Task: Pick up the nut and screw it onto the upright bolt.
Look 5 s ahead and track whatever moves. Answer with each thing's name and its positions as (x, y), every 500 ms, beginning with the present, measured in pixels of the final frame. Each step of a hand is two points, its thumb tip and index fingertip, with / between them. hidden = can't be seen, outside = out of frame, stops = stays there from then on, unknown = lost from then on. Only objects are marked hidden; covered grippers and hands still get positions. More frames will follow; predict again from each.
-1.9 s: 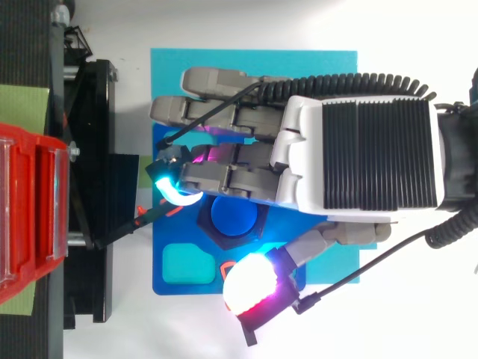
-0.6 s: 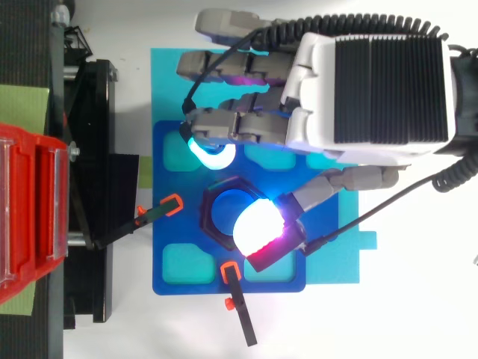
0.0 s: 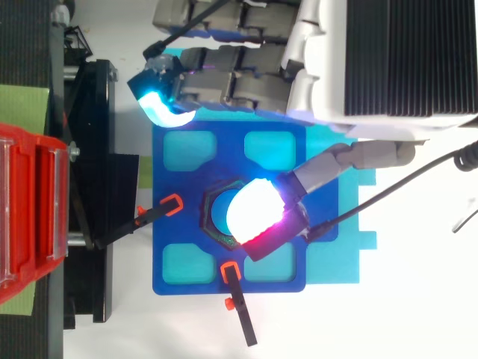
five-fingered robot hand: (246, 206)/(169, 114) (243, 253)/(165, 162) (243, 264)/(170, 176) (243, 274)/(176, 190) (248, 271)/(186, 193) (251, 260)/(196, 187) (253, 243)/(211, 176) (251, 235)/(220, 169) (249, 222)/(206, 149) (245, 238)/(194, 161) (241, 263)/(184, 183)

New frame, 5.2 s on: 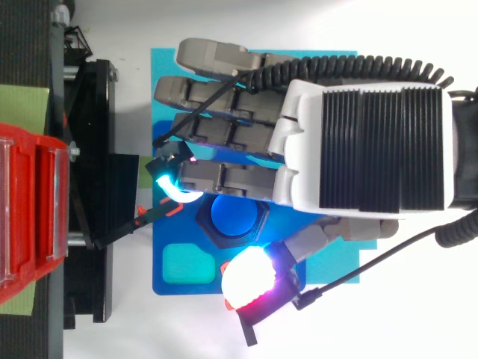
five-fingered robot hand: (240, 272)/(180, 191) (240, 268)/(185, 190) (239, 253)/(195, 179) (240, 234)/(216, 163) (240, 224)/(201, 150) (237, 231)/(173, 148) (232, 289)/(160, 203) (231, 295)/(160, 210) (231, 301)/(160, 216) (234, 302)/(169, 221) (238, 290)/(180, 214)

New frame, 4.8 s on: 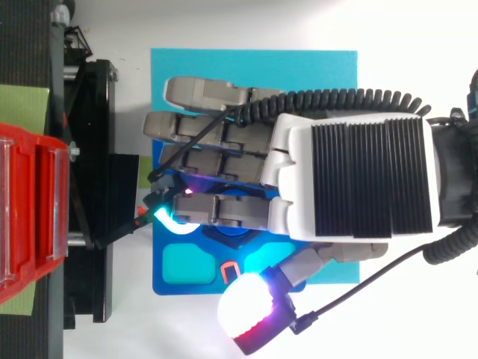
five-fingered robot hand: (237, 300)/(178, 222) (240, 275)/(183, 201) (244, 254)/(191, 177) (247, 234)/(200, 154) (248, 225)/(196, 139) (237, 267)/(151, 168) (221, 311)/(133, 217) (220, 311)/(142, 225) (225, 313)/(154, 234) (233, 317)/(164, 243) (235, 298)/(172, 226)

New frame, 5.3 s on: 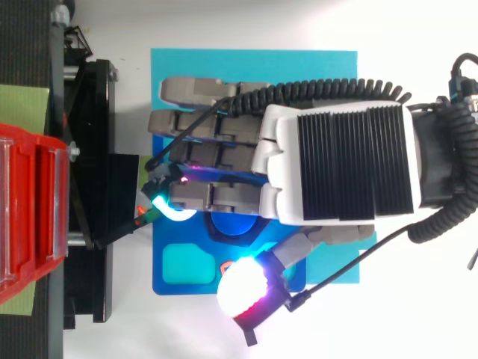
five-fingered robot hand: (235, 281)/(175, 209) (237, 271)/(180, 199) (239, 255)/(179, 179) (242, 240)/(177, 159) (244, 244)/(175, 161) (245, 279)/(173, 197) (249, 286)/(179, 208) (251, 272)/(186, 199) (253, 251)/(202, 181) (254, 230)/(217, 164) (250, 215)/(212, 145)

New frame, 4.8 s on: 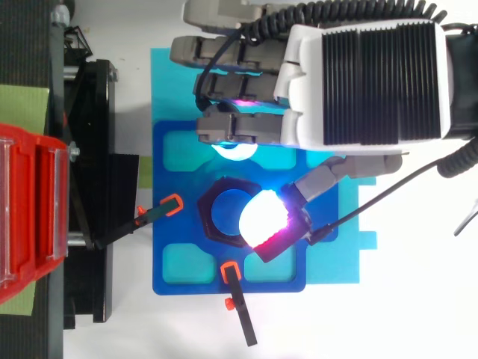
five-fingered robot hand: (255, 214)/(236, 150) (243, 216)/(176, 138) (241, 253)/(171, 174) (243, 266)/(174, 187) (245, 278)/(178, 200) (246, 272)/(186, 196) (247, 258)/(200, 186) (248, 245)/(215, 176) (247, 215)/(217, 144) (238, 224)/(164, 129) (240, 272)/(163, 181)

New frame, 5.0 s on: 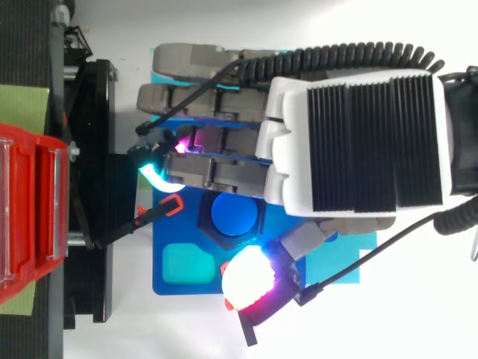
five-fingered robot hand: (240, 272)/(163, 181) (240, 272)/(166, 183) (241, 272)/(170, 185) (242, 272)/(173, 186) (244, 273)/(177, 188) (245, 275)/(180, 191) (247, 276)/(184, 193) (252, 264)/(195, 183) (255, 243)/(219, 171) (256, 231)/(225, 160) (257, 221)/(226, 150)

